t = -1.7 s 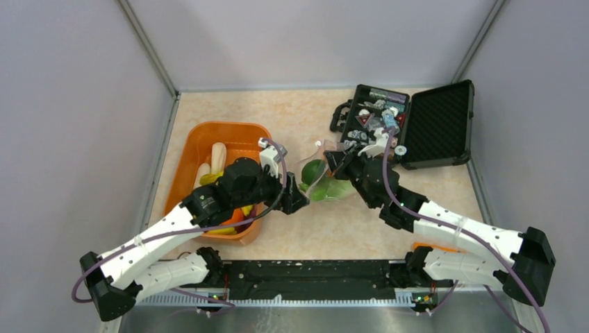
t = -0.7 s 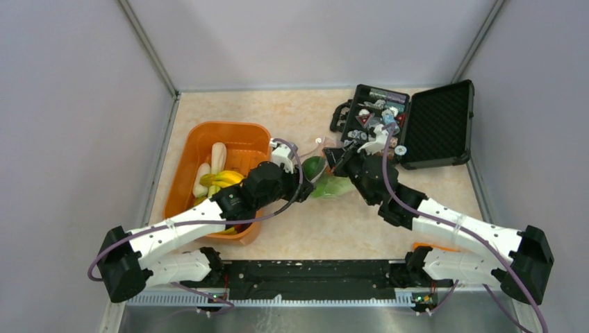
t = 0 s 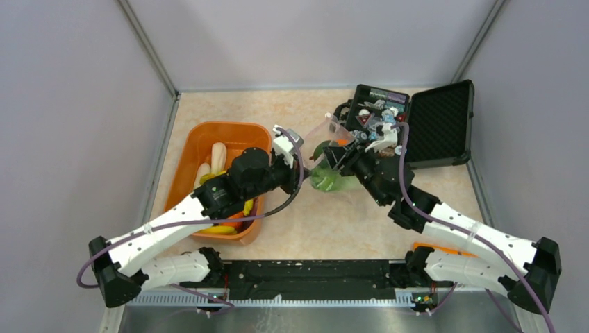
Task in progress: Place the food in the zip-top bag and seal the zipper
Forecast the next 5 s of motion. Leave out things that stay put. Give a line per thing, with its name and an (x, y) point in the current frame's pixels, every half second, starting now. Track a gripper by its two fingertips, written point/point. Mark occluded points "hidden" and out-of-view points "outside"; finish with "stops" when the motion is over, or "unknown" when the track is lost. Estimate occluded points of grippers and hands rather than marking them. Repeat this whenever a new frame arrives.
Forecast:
clear zip-top bag: (332, 160) (331, 163) (330, 166) (329, 180) (328, 184) (328, 185) (322, 175) (330, 165) (342, 163) (341, 168) (334, 184)
orange: (342, 150) (336, 155) (330, 161) (339, 172) (342, 175) (343, 177) (336, 171) (348, 164) (356, 162) (352, 168) (348, 184)
dark green avocado: (324, 153) (321, 155) (318, 158) (325, 168) (330, 174) (332, 179) (324, 169) (330, 159) (337, 150) (332, 153) (327, 172)
red round fruit: hidden hidden (349, 173) (350, 190) (349, 196) (348, 199) (337, 195) (347, 188) (351, 185) (344, 192) (339, 206)
light green lettuce: (329, 178) (327, 183) (326, 188) (320, 195) (317, 195) (316, 193) (306, 177) (313, 163) (329, 151) (329, 153) (322, 171)
red chili pepper: hidden hidden hidden (326, 174) (327, 174) (328, 175) (327, 165) (342, 164) (355, 178) (353, 191) (346, 199)
robot's left gripper: (311, 172)/(311, 172) (306, 171)/(306, 171) (306, 175)/(306, 175) (305, 181)/(305, 181) (305, 180)/(305, 180) (304, 179)/(304, 179) (293, 163)/(293, 163) (287, 145)/(287, 145) (267, 130)/(288, 155) (258, 137)/(281, 155) (240, 135)/(266, 149)
robot's right gripper: (324, 145)/(332, 145) (339, 137)/(355, 133) (340, 134)/(354, 123) (352, 154)/(350, 136) (354, 161)/(351, 147) (353, 162)/(351, 154) (353, 151)/(353, 150) (362, 137)/(363, 136) (363, 140)/(364, 140) (352, 137)/(352, 136) (348, 168)/(348, 167)

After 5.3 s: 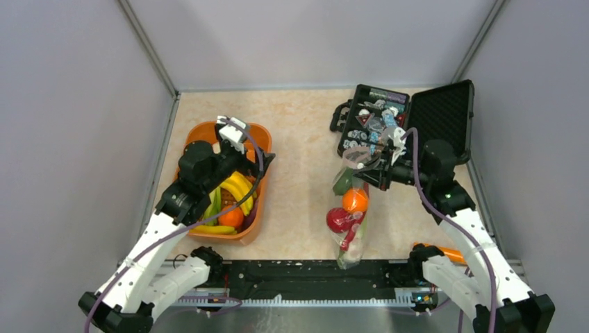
clear zip-top bag: (351, 207) (328, 179) (332, 192) (337, 195) (336, 197) (339, 201) (341, 204) (344, 207) (335, 195) (316, 174) (321, 170)
orange: (355, 201) (347, 183) (352, 193) (354, 195) (352, 198) (355, 202) (356, 203) (358, 203) (350, 193) (334, 173) (336, 166)
dark green avocado: (343, 182) (320, 183) (324, 192) (326, 194) (325, 196) (327, 200) (329, 205) (330, 207) (325, 200) (314, 185) (318, 180)
red round fruit: (339, 220) (346, 206) (352, 220) (355, 222) (353, 224) (355, 228) (360, 229) (364, 228) (353, 218) (330, 194) (335, 185)
light green lettuce: (347, 183) (310, 168) (313, 181) (316, 184) (316, 183) (319, 186) (318, 192) (318, 195) (312, 184) (302, 167) (306, 164)
red chili pepper: (352, 230) (345, 183) (351, 200) (356, 203) (354, 204) (357, 208) (358, 209) (360, 208) (348, 194) (325, 168) (330, 167)
robot's left gripper: (249, 139)/(273, 153) (264, 141)/(285, 150) (276, 146)/(288, 157) (273, 134)/(286, 143) (291, 153)/(298, 168) (290, 145)/(299, 164) (301, 153)/(309, 171) (299, 165)/(303, 176) (301, 178)/(301, 178) (300, 142)/(300, 142) (309, 152)/(309, 152)
robot's right gripper: (352, 171)/(352, 171) (352, 170)/(352, 169) (353, 167)/(353, 167) (352, 172)/(352, 171) (352, 178)/(352, 177) (352, 182)/(352, 181) (353, 184)/(352, 183) (353, 184)/(353, 183) (352, 174)/(352, 173) (355, 171)/(355, 170) (358, 164)/(358, 164)

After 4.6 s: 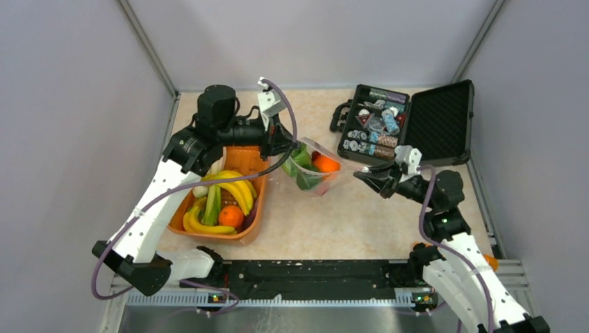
clear zip-top bag: (311, 168) (325, 171) (338, 173) (340, 174) (328, 176) (327, 185) (328, 184) (330, 180) stops
orange: (327, 164) (340, 167) (353, 170) (355, 171) (345, 172) (341, 177) (341, 175) stops
dark green avocado: (308, 178) (322, 181) (335, 185) (338, 186) (331, 188) (334, 195) (335, 195) (334, 191) (334, 189) hidden hidden
red round fruit: (322, 182) (340, 187) (358, 191) (361, 193) (350, 191) (353, 193) stops
light green lettuce: (299, 162) (309, 165) (319, 168) (321, 169) (313, 173) (312, 187) (312, 190) (313, 188) stops
red chili pepper: (319, 164) (334, 168) (350, 171) (351, 171) (335, 169) (331, 176) (332, 177) (336, 175) hidden hidden hidden
robot's left gripper: (301, 144)/(301, 144) (310, 152)/(310, 152) (313, 156)/(313, 156) (311, 157)/(311, 157) (299, 148)/(308, 160) (284, 139)/(301, 161) (308, 145)/(320, 168) (318, 152)/(328, 177) (327, 152)/(340, 182) (332, 149)/(346, 180) (332, 146)/(346, 177)
robot's right gripper: (355, 170)/(355, 170) (363, 157)/(363, 156) (362, 158)/(363, 157) (359, 158)/(359, 157) (356, 160)/(357, 159) (353, 166)/(353, 165) (350, 163)/(350, 162) (349, 157)/(349, 156) stops

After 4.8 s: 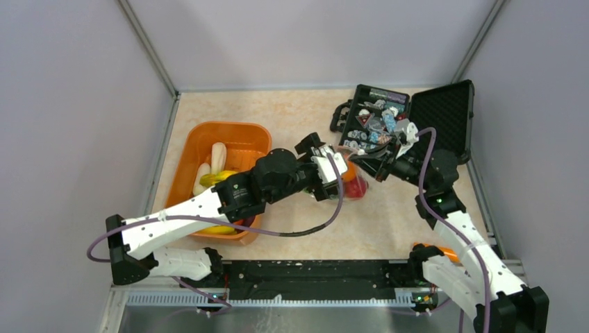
clear zip-top bag: (334, 178) (335, 184) (337, 189) (338, 193) (338, 195) (338, 199) stops
orange: (344, 170) (346, 176) (349, 183) (350, 188) (350, 191) (350, 196) (352, 200) (352, 200) (353, 202) (355, 203) (354, 198)
red round fruit: (356, 187) (355, 195) (354, 203) (353, 210) (350, 214) (348, 220) (351, 223) (350, 224) (348, 227) (347, 226) (346, 221)
red chili pepper: hidden hidden hidden (355, 199) (355, 204) (355, 208) (355, 210) (356, 213) stops
robot's left gripper: (327, 146)/(342, 177) (329, 148)/(342, 178) (329, 143)/(340, 174) (336, 160)/(339, 185) (338, 169)/(339, 174) (336, 155)/(341, 186) (345, 159)/(345, 190) (340, 177)/(340, 183) (342, 160)/(341, 189) (342, 172)/(340, 188) (343, 178)/(343, 178)
robot's right gripper: (350, 156)/(350, 155) (350, 161)/(351, 161) (350, 169)/(350, 168) (350, 172)/(350, 171) (351, 175)/(351, 175) (351, 180)/(351, 179) stops

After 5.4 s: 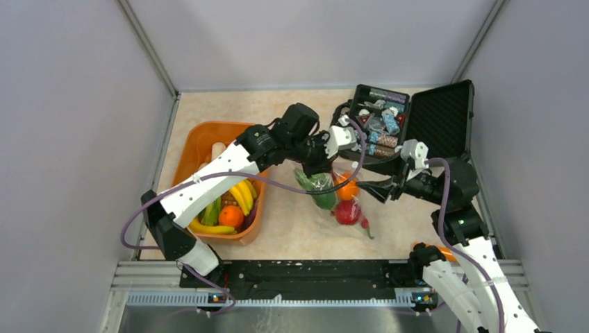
clear zip-top bag: (333, 194) (332, 194) (333, 196) (334, 197) (334, 196) (336, 195) (340, 196) (343, 198) stops
dark green avocado: (324, 196) (324, 194) (326, 196) (327, 197) (327, 197) (327, 197) (330, 200) (332, 203) stops
red round fruit: (348, 212) (350, 204) (353, 205) (353, 205) (353, 205) (355, 204) (358, 209) (362, 213) stops
red chili pepper: (353, 205) (349, 194) (352, 196) (353, 197) (354, 197) (356, 196) (362, 199) (367, 203) stops
robot's left gripper: (332, 171)/(332, 171) (333, 169)/(333, 169) (335, 172)/(335, 172) (335, 172)/(335, 172) (335, 172)/(335, 172) (330, 174)/(330, 176) (318, 153)/(331, 183) (339, 150)/(348, 178) (348, 162)/(351, 172) (349, 167)/(349, 168) (348, 168)/(348, 168)
robot's right gripper: (355, 180)/(361, 166) (349, 171)/(355, 157) (342, 169)/(348, 154) (344, 166)/(345, 155) (342, 162)/(342, 158) (343, 163)/(343, 163) (347, 169)/(347, 169) stops

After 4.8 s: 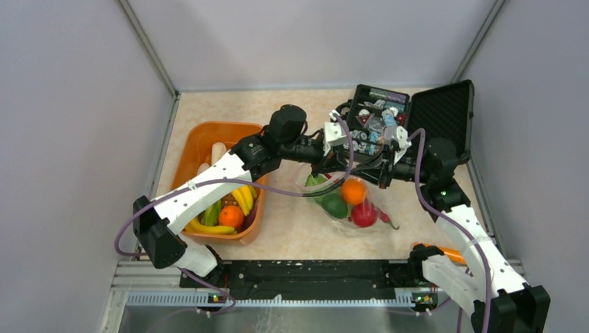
clear zip-top bag: (345, 198) (347, 200) (350, 204) (352, 208) (352, 207) (352, 207) (352, 207) (352, 208) (353, 209) (355, 208) (348, 202)
red chili pepper: (369, 203) (372, 206) (375, 210) (376, 212) (376, 212) (376, 212) (376, 212) (378, 213) (379, 214) (381, 212) (372, 207)
robot's left gripper: (349, 168)/(349, 168) (345, 170)/(345, 170) (342, 173)/(342, 173) (339, 174)/(339, 174) (339, 174)/(339, 174) (339, 174)/(339, 174) (338, 173)/(338, 173) (327, 184)/(327, 184) (329, 181)/(329, 181) (328, 179)/(328, 179) (312, 183)/(312, 183)
robot's right gripper: (348, 170)/(348, 170) (348, 172)/(348, 172) (349, 174)/(349, 173) (336, 184)/(339, 168) (335, 181)/(337, 174) (335, 178)/(335, 177) (336, 177)/(336, 177) (337, 177)/(337, 177) (331, 185)/(334, 173) (333, 178)/(333, 177) (334, 173)/(334, 173)

